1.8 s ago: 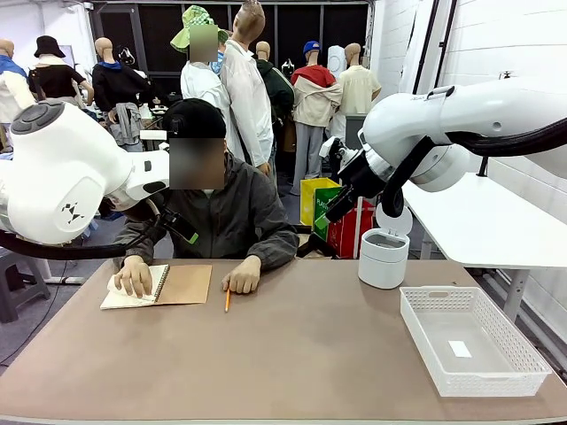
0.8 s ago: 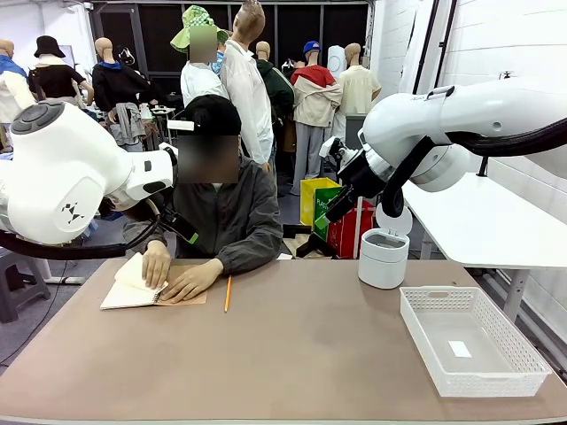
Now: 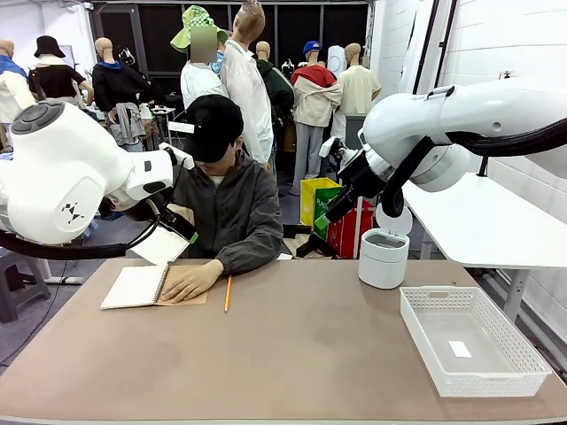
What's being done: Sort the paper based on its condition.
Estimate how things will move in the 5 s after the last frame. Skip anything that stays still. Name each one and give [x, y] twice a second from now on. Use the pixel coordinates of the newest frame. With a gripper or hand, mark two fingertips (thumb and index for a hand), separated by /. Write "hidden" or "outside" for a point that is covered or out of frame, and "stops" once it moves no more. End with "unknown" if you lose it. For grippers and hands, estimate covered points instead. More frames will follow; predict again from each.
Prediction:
white sheet of paper: [159, 243] [158, 240] [170, 231] [180, 237] [193, 233] [190, 220] [204, 226] [254, 243] [280, 254] [289, 256] [293, 255]
hand on the left: [183, 225]/[177, 229] [184, 221]/[179, 226] [179, 219]/[175, 224] [171, 229]/[169, 234] [178, 236]/[181, 241] [179, 234]/[183, 240] [180, 234]/[184, 242] [156, 267]/[156, 274] [154, 279]/[153, 286] stops
hand on the right: [175, 281]/[161, 298] [175, 281]/[161, 298] [179, 254]/[170, 268] [195, 243]/[192, 247] [208, 244]/[205, 247] [218, 235]/[210, 246] [227, 238]/[221, 245] [262, 244]/[261, 253] [279, 250]/[277, 263] [282, 253]/[282, 267] [285, 251]/[283, 267]
robot's right gripper: [330, 210]/[319, 225] [330, 210]/[319, 225] [330, 210]/[319, 225] [330, 210]/[319, 225] [330, 210]/[319, 225] [330, 210]/[319, 225] [330, 210]/[319, 225] [330, 211]/[318, 224] [351, 233]/[327, 232] [354, 240]/[329, 236] [354, 240]/[329, 236]

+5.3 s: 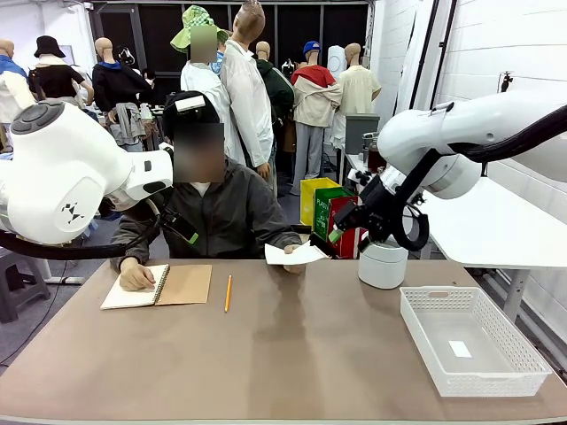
white sheet of paper: [295, 254] [295, 257] [296, 258] [296, 258] [297, 260] [300, 260] [302, 260] [315, 266] [376, 236] [409, 253] [430, 278]
hand on the left: [154, 282]/[153, 287] [150, 280]/[149, 288] [149, 280]/[150, 288] [150, 281]/[151, 289] [150, 281]/[152, 289] [150, 281]/[152, 289] [150, 281]/[152, 289] [150, 281]/[151, 289] [153, 274]/[152, 282] [164, 263]/[160, 271] [165, 261]/[162, 268]
hand on the right: [286, 251]/[284, 267] [286, 252]/[284, 268] [287, 253]/[285, 268] [287, 253]/[285, 268] [287, 254]/[286, 269] [289, 254]/[287, 269] [291, 254]/[287, 269] [287, 256]/[283, 265] [276, 251]/[268, 258] [238, 252]/[238, 261] [214, 249]/[213, 259]
robot's right gripper: [359, 251]/[333, 241] [351, 272]/[329, 247] [333, 271]/[319, 239] [331, 277]/[318, 245] [325, 271]/[318, 251] [323, 269]/[318, 254] [322, 263]/[322, 262] [336, 259]/[336, 259] [391, 233]/[391, 233] [429, 252]/[428, 251] [447, 275]/[446, 274]

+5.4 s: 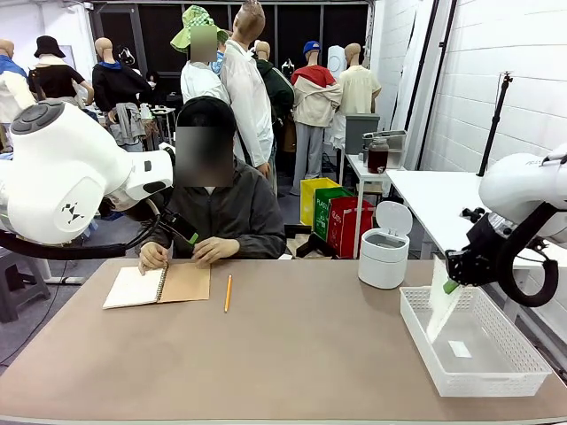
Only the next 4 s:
white sheet of paper: [446, 298] [441, 318] [442, 328] [452, 326] [459, 328] [459, 337] [459, 343] stops
hand on the left: [167, 260]/[163, 266] [170, 259]/[166, 265] [177, 253]/[175, 259] [190, 244]/[192, 249] [195, 250]/[201, 256] [195, 254]/[202, 259] [201, 255]/[202, 259] [206, 256]/[202, 260] [206, 257]/[202, 260]
hand on the right: [195, 246]/[192, 258] [193, 253]/[191, 264] [192, 258]/[189, 267] [194, 254]/[192, 262] [208, 250]/[204, 255] [215, 256]/[208, 259] [214, 254]/[207, 258] [214, 253]/[208, 257] [218, 256]/[211, 259]
robot's right gripper: [448, 291]/[447, 291] [439, 313]/[439, 312] [455, 334]/[455, 334] [475, 335]/[475, 335] [485, 337]/[484, 337] [498, 342]/[474, 335] [511, 328]/[467, 315] [510, 322]/[465, 310] [511, 322]/[466, 310]

